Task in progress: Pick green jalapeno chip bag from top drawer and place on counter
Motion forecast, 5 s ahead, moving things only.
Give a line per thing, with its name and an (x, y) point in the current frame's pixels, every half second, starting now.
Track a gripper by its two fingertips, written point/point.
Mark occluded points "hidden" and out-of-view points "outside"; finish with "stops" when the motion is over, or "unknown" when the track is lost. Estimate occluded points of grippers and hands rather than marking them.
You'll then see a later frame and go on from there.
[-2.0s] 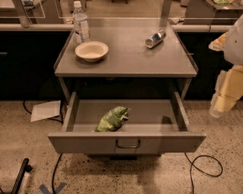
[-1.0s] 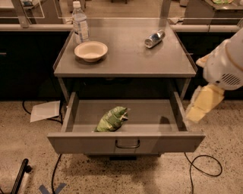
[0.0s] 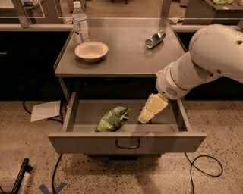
robot gripper: (142, 122)/(141, 116) (138, 127)/(137, 121) (134, 132)/(133, 127) (124, 132)/(123, 126) (114, 127)/(114, 121) (108, 125)/(108, 119) (106, 123)/(105, 117) (109, 119)/(107, 115) (110, 116)/(109, 113) (112, 114)/(110, 111) (113, 112)/(111, 109)

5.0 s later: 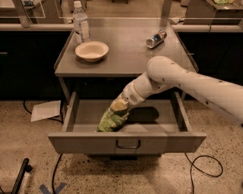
green jalapeno chip bag: (113, 119) (126, 106) (133, 95) (136, 84) (139, 74) (148, 56) (156, 37) (159, 41) (160, 48) (163, 51) (167, 54)
robot gripper: (113, 112)/(111, 109) (128, 96)/(126, 92) (135, 83)/(133, 79) (138, 72)/(136, 67) (140, 60)/(139, 56) (148, 41)/(146, 37) (155, 23)/(153, 19) (160, 28)/(158, 24) (161, 36)/(159, 33) (159, 38)/(158, 33) (157, 40)/(157, 33)

